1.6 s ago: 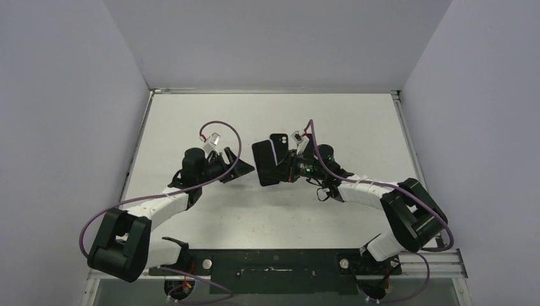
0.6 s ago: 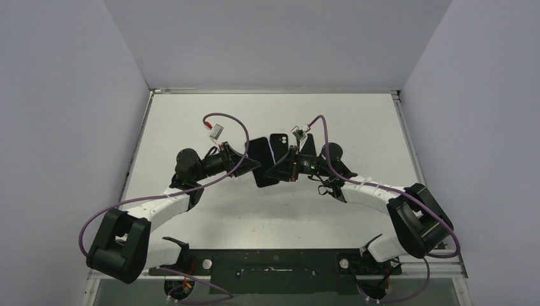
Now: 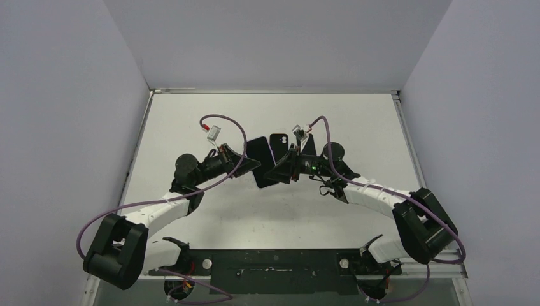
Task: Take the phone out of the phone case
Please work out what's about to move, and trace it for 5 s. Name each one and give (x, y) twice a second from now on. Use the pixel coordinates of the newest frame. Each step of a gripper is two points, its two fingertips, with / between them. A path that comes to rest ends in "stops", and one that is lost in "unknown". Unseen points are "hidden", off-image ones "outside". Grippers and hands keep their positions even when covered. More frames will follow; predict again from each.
black smartphone: (262, 162) (263, 162) (264, 163) (265, 164) (264, 165) (264, 166) (263, 165) (260, 171) (256, 163) (249, 156) (249, 156)
lavender phone case: (262, 162) (263, 162) (264, 163) (265, 164) (264, 165) (264, 166) (263, 165) (260, 171) (256, 163) (249, 156) (249, 156)
robot's left gripper: (260, 161)/(260, 161) (261, 162)/(261, 163) (262, 162)/(262, 162) (262, 163)/(263, 163) (263, 163)/(263, 163) (262, 164)/(263, 164) (263, 163)/(263, 163) (266, 163)/(267, 162) (257, 156)/(257, 155) (247, 151)/(247, 149) (248, 150)/(248, 148)
robot's right gripper: (264, 175)/(266, 171) (273, 183)/(275, 171) (275, 186)/(275, 178) (274, 186)/(274, 181) (273, 187)/(273, 182) (272, 188)/(272, 183) (271, 188)/(272, 182) (257, 186)/(256, 184) (264, 179)/(267, 163) (257, 170)/(267, 163) (254, 162)/(258, 161)

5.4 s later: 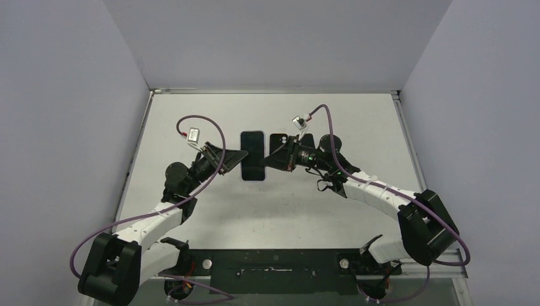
black smartphone: (252, 156) (250, 157) (246, 156) (241, 148) (240, 142) (240, 144) (239, 143) (239, 143) (241, 147) (245, 150) (240, 151)
lavender phone case: (252, 156) (250, 157) (246, 156) (241, 148) (240, 142) (240, 144) (239, 143) (239, 143) (241, 147) (245, 150) (240, 151)
robot's left gripper: (246, 153)/(247, 151) (250, 154)/(251, 154) (249, 151)/(249, 151) (240, 140)/(240, 139) (238, 136)/(238, 135) (238, 138)/(237, 137) (237, 138)/(237, 137) (237, 137)/(236, 136) (240, 141)/(239, 140) stops
robot's right gripper: (261, 161)/(262, 161) (258, 161)/(258, 160) (257, 161)/(258, 158) (263, 166)/(268, 161) (253, 164)/(257, 160) (250, 165)/(254, 161) (249, 165)/(252, 163) (249, 163)/(251, 162) (252, 169)/(254, 165) (258, 169)/(258, 167) (268, 180)/(272, 166)

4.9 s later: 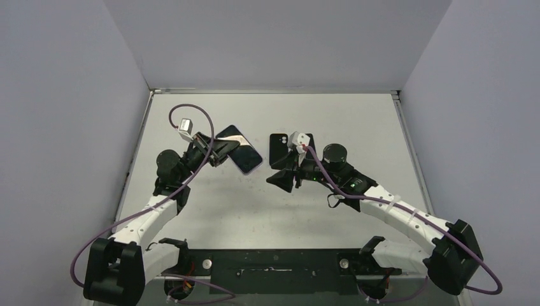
black smartphone: (239, 150) (246, 156) (247, 159) (248, 159) (249, 159) (253, 159) (257, 158) (258, 154) (257, 150) (256, 147) (260, 148)
lavender phone case: (239, 150) (246, 156) (247, 159) (248, 159) (249, 159) (253, 159) (257, 158) (258, 154) (257, 150) (256, 147) (260, 148)
robot's left gripper: (239, 143)/(239, 142) (248, 149)/(248, 149) (251, 152)/(251, 152) (252, 152)/(252, 152) (253, 152)/(253, 152) (261, 156)/(261, 156) (263, 151)/(262, 151) (260, 145)/(260, 144) (258, 141)/(258, 140) (257, 139)/(257, 138) (263, 139)/(263, 138)
robot's right gripper: (267, 179)/(271, 166) (265, 185)/(267, 170) (261, 185)/(262, 173) (260, 184)/(260, 176) (261, 185)/(260, 179) (262, 187)/(262, 181) (265, 182)/(266, 177) (271, 168)/(279, 157) (271, 166)/(277, 163) (271, 164)/(276, 162) (269, 162)/(273, 160)

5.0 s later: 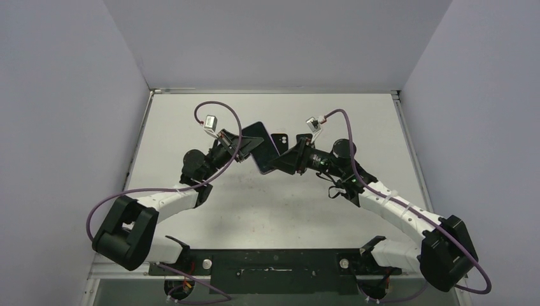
black smartphone: (261, 148) (262, 147) (263, 146) (266, 139) (267, 136) (267, 136) (265, 142) (262, 155) (300, 164) (315, 186) (312, 188)
lavender phone case: (261, 148) (262, 147) (263, 146) (266, 139) (267, 136) (267, 136) (262, 130) (251, 111) (258, 139) (275, 187) (279, 195)
robot's left gripper: (263, 139)/(263, 138) (266, 139)/(266, 138) (263, 144)/(263, 143) (256, 151)/(259, 152) (260, 156)/(263, 156) (262, 156)/(265, 156) (269, 148)/(269, 148) (256, 127)/(256, 126) (256, 148)/(257, 148) (270, 195)/(271, 195) (274, 205)/(278, 204)
robot's right gripper: (269, 162)/(273, 160) (267, 159)/(269, 159) (267, 158)/(267, 158) (271, 149)/(271, 150) (271, 148)/(272, 148) (271, 148)/(272, 148) (270, 149)/(270, 149) (269, 164)/(270, 164) (302, 173)/(303, 174) (316, 195)/(318, 196) (312, 197)/(314, 198)

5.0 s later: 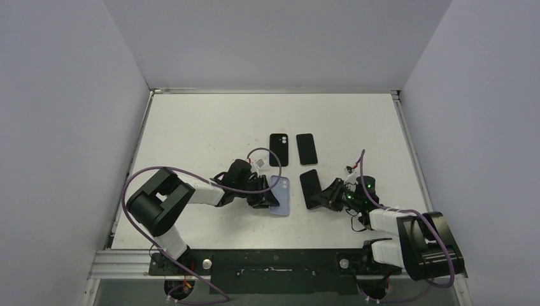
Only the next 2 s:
robot's left gripper: (274, 205)/(279, 204) (269, 202)/(283, 197) (238, 192)/(256, 184) (170, 129)/(198, 120) (119, 132)/(152, 120)
robot's right gripper: (312, 197)/(314, 199) (308, 192)/(323, 198) (324, 185)/(345, 190) (363, 138)/(395, 142) (389, 130)/(427, 136)

